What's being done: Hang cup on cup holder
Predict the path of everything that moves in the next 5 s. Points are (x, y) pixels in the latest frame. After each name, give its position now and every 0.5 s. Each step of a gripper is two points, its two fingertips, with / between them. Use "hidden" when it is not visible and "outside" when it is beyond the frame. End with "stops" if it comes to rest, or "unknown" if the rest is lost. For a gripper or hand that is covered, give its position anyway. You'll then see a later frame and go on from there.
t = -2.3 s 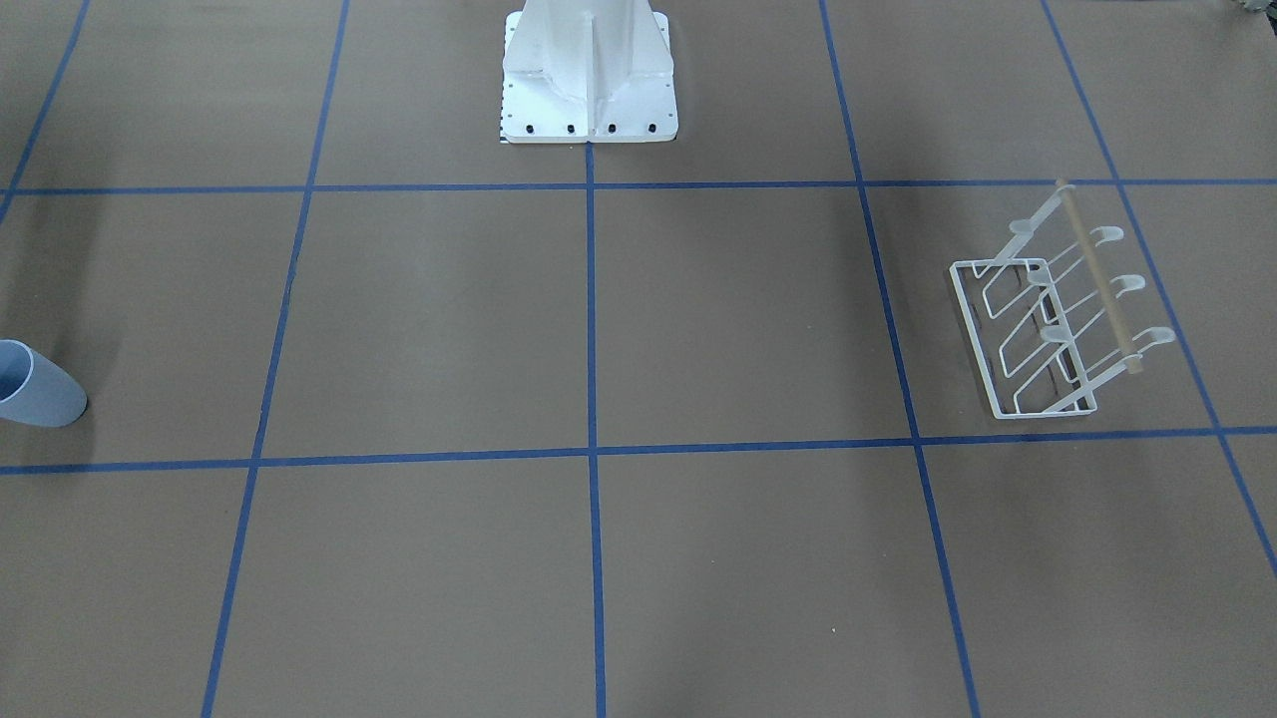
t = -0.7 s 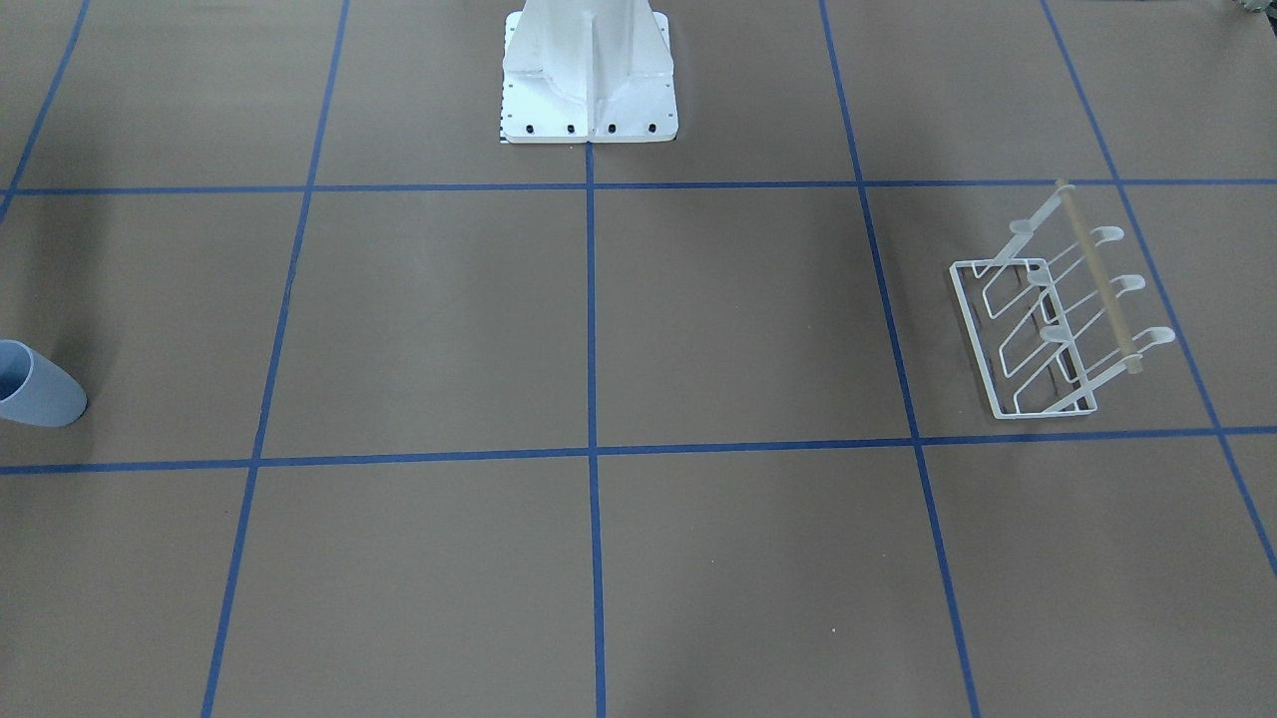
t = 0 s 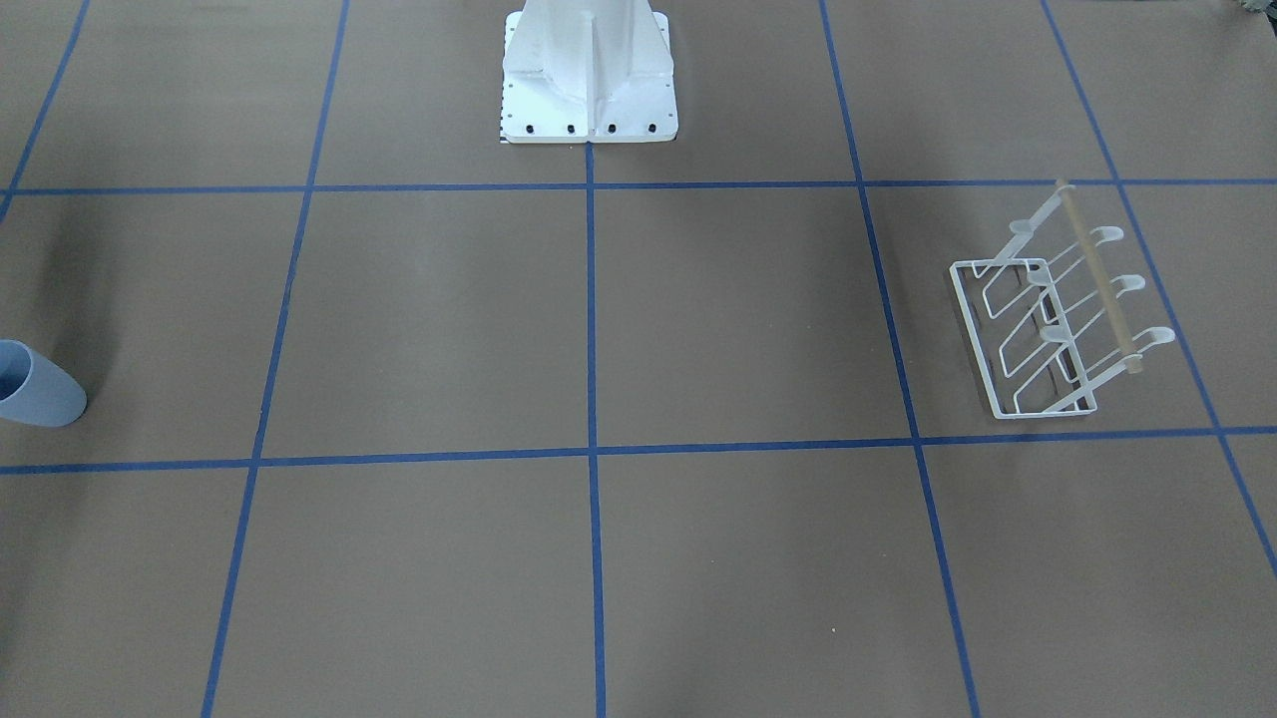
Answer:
light blue cup: (36, 385) (36, 385) (36, 385) (33, 384) (28, 383) (60, 308) (92, 233) (106, 164) (120, 94) (250, 62) (380, 30)
robot's left gripper: outside outside outside outside outside outside (1270, 234)/(1198, 193) (1127, 217)/(1076, 164) (951, 165)/(918, 101) (861, 115)/(835, 45) (780, 57)/outside
robot's right gripper: outside outside outside outside outside (0, 337)/outside (32, 249)/(29, 252) (52, 170)/(50, 174) (69, 108)/(67, 113) (181, 69)/(181, 74) (377, 36)/(377, 41)

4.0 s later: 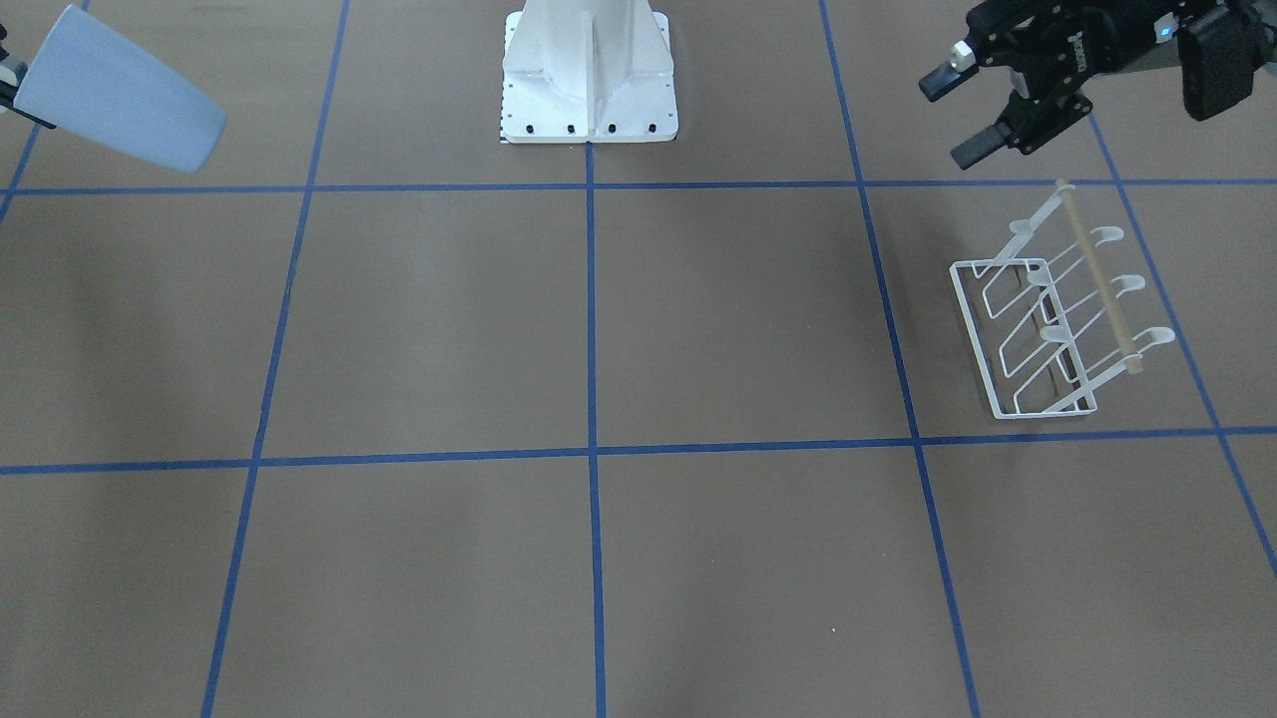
light blue cup: (120, 94) (250, 62) (380, 30) (491, 2) hidden hidden hidden hidden hidden hidden hidden
robot's left gripper: (951, 165)/(918, 101) (861, 115)/(835, 45) (780, 57)/outside (721, 15)/outside (700, 2)/outside outside outside outside outside outside outside
robot's right gripper: (69, 108)/(67, 113) (181, 69)/(181, 74) (377, 36)/(377, 41) (475, 1)/(476, 6) outside outside outside outside outside/(582, 2) stops

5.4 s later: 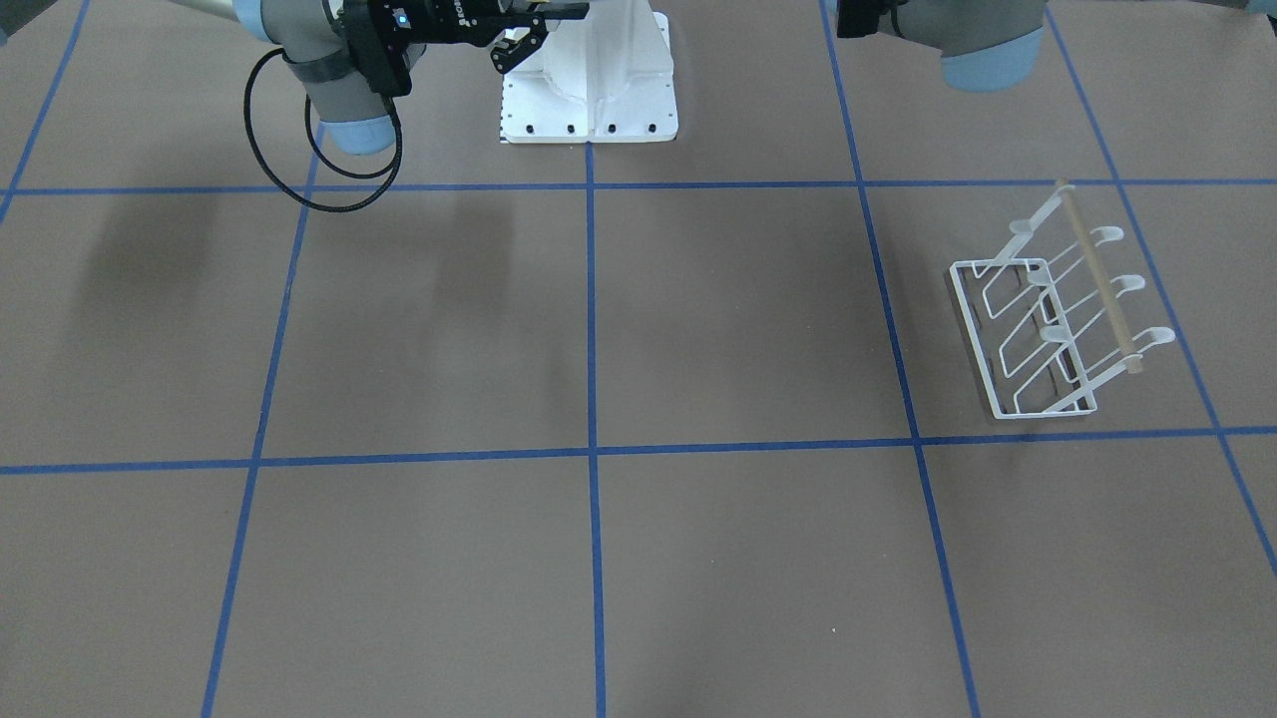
light blue cup: hidden hidden hidden (641, 6) (692, 40) (782, 101) (875, 164) (973, 224) (1063, 273) (1081, 284) (1098, 294)
robot's left gripper: outside outside outside outside (721, 31)/outside (800, 99)/(779, 43) (922, 158)/(890, 111) (1026, 215)/(984, 180) (1111, 255)/(1058, 229) (1157, 280)/(1097, 264) (1157, 271)/(1091, 266)
robot's right gripper: outside/(588, 6) outside/(571, 42) outside/(496, 81) (404, 119)/(393, 195) (273, 254)/(231, 302) (126, 344)/(48, 373) outside outside outside stops

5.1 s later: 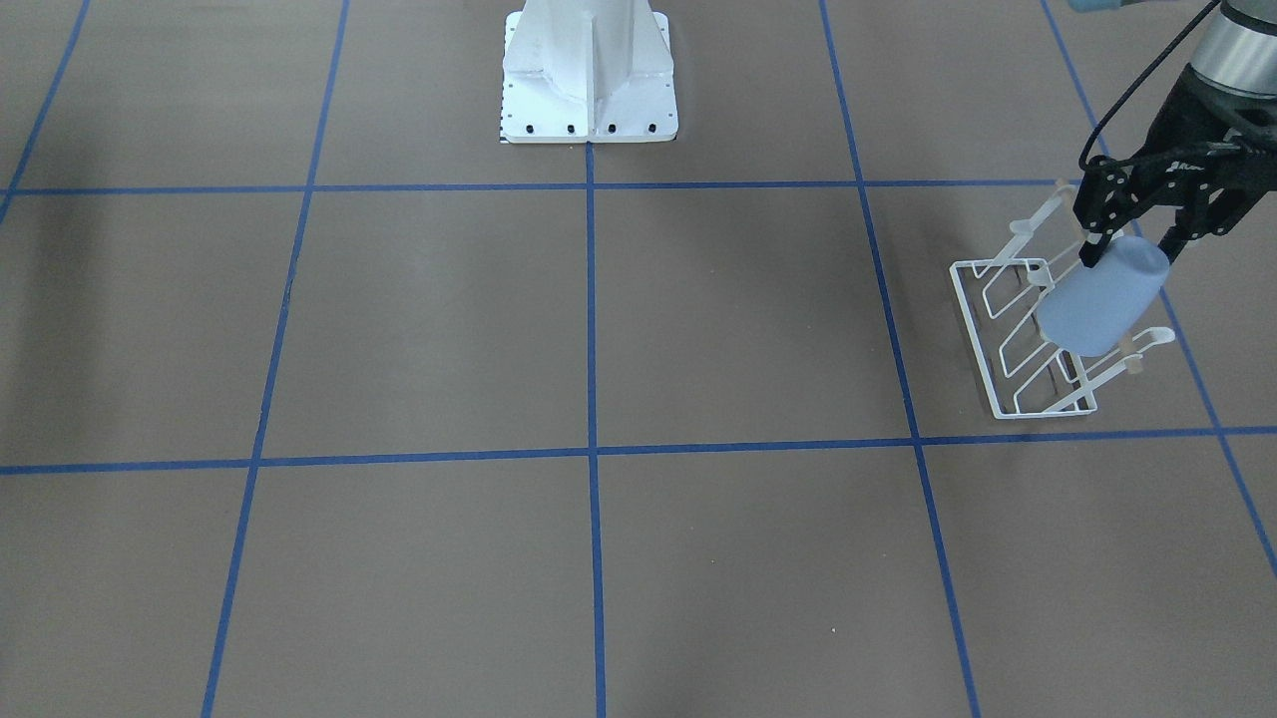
light blue cup: (1103, 297) (1078, 304) (1059, 315) (1058, 336) (1047, 350) (1028, 360) stops
robot's left gripper: (1155, 271)/(1089, 267) (1112, 281)/(1049, 276) (1110, 289)/(1047, 284) (1114, 315)/(1053, 312) (1088, 334)/(1029, 331) (1087, 335)/(1018, 330) (1159, 320)/(1068, 309) outside/(1267, 279) outside outside outside

